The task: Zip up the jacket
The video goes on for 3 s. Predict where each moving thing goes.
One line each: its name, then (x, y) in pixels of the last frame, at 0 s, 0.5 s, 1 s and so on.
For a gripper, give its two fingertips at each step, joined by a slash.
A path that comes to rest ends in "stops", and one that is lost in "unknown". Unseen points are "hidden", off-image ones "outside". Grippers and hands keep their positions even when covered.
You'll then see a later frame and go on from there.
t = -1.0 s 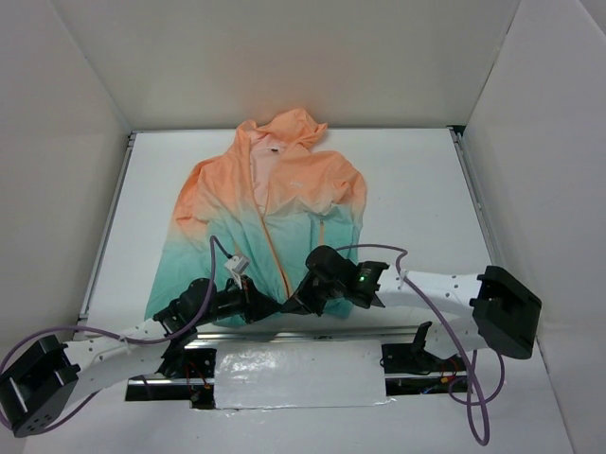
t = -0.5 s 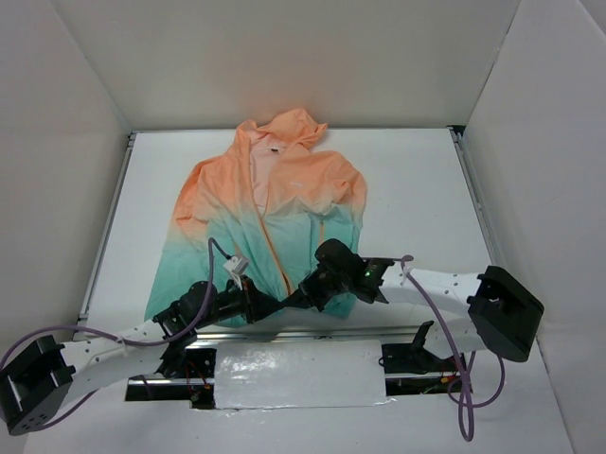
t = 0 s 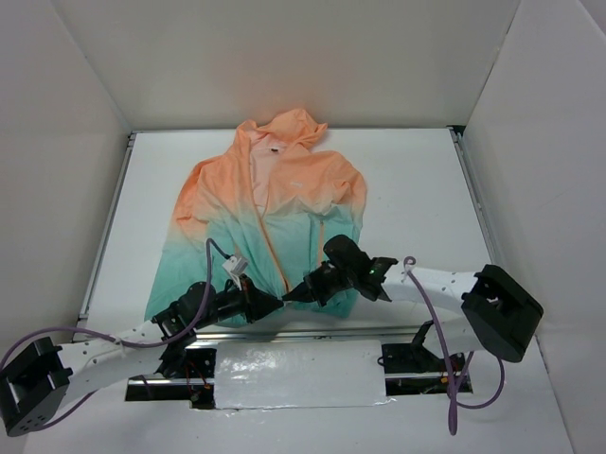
orange and teal jacket: (265, 227) (270, 228) (281, 229) (319, 220) (332, 219) stops
robot's left gripper: (282, 302)/(282, 302) (285, 307)/(286, 308) (283, 309)/(284, 309) (276, 294)/(277, 294) (268, 303)/(286, 306) (226, 250)/(255, 241) (121, 204)/(157, 183)
robot's right gripper: (285, 297)/(285, 297) (294, 262)/(294, 262) (317, 147)/(317, 147) (386, 67)/(386, 67) (387, 52)/(389, 75) (391, 66)/(411, 88) (441, 222)/(472, 227)

